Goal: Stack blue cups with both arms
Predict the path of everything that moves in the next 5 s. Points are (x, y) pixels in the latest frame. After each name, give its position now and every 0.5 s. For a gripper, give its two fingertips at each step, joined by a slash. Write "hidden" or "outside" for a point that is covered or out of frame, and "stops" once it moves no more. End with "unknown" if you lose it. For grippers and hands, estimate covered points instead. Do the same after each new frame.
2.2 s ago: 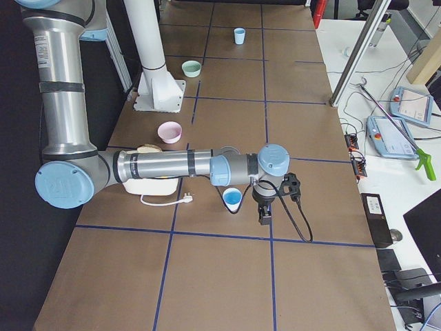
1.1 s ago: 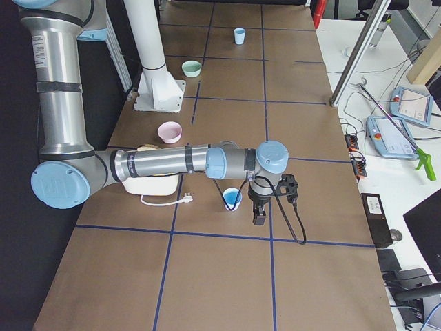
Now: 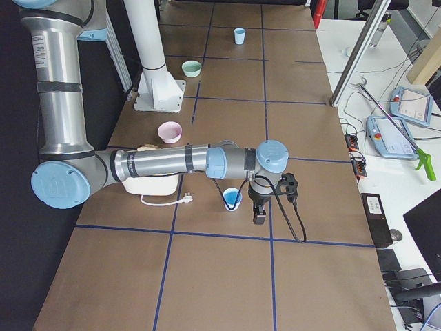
light blue cup: (239, 36) (239, 36) (239, 36) (239, 36) (239, 36) (241, 46) (246, 65) (245, 80) (240, 90) stops
robot's left gripper: outside/(248, 0) (250, 8)/(249, 13) (244, 21)/(244, 26) (239, 29)/(238, 34) (237, 33)/(237, 37) (247, 39)/(247, 39) (249, 62)/(249, 62) (243, 86)/(243, 86) (239, 89)/(239, 90) (239, 89)/(239, 90) (244, 70)/(245, 76)
robot's right gripper: (253, 197)/(256, 220) (253, 196)/(255, 219) (251, 193)/(254, 216) (249, 191)/(252, 213) (248, 191)/(251, 213) (248, 190)/(251, 212) (248, 189)/(252, 210) (249, 186)/(253, 208) (249, 185)/(253, 206) (249, 185)/(253, 207) (246, 188)/(249, 209)

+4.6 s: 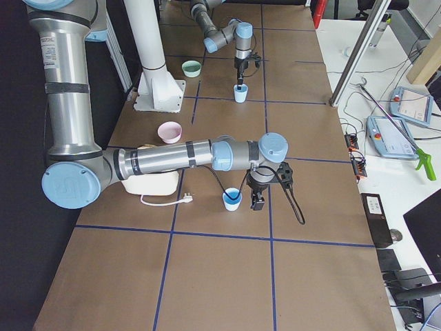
light blue cup: (232, 199) (232, 199) (232, 199) (232, 199) (234, 187) (239, 152) (244, 117) (245, 96) (243, 87) (240, 78) (240, 84)
robot's left gripper: (239, 87)/(239, 90) (248, 63)/(249, 69) (254, 53)/(256, 57) (254, 52)/(256, 56) (254, 51)/(256, 55) (255, 45)/(257, 49) (256, 34)/(256, 38) stops
robot's right gripper: (249, 186)/(252, 207) (243, 190)/(246, 211) (237, 193)/(237, 214) (235, 197)/(234, 217) (232, 203)/(232, 210) (236, 186)/(236, 187) (242, 129)/(242, 130) (240, 84)/(240, 85) (238, 79)/(238, 79) (237, 82)/(237, 83) (237, 83)/(237, 84)

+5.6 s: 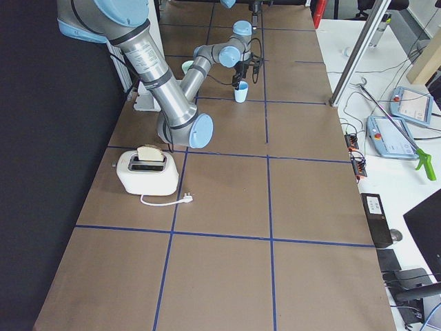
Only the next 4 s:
robot's left gripper: (254, 31)/(254, 36) (259, 18)/(256, 24) (260, 1)/(257, 6) outside outside outside outside stops
robot's right gripper: (243, 80)/(237, 91) (251, 111)/(249, 125) (251, 159)/(252, 178) (234, 203)/(237, 226) (232, 206)/(236, 230) (235, 205)/(238, 228) stops

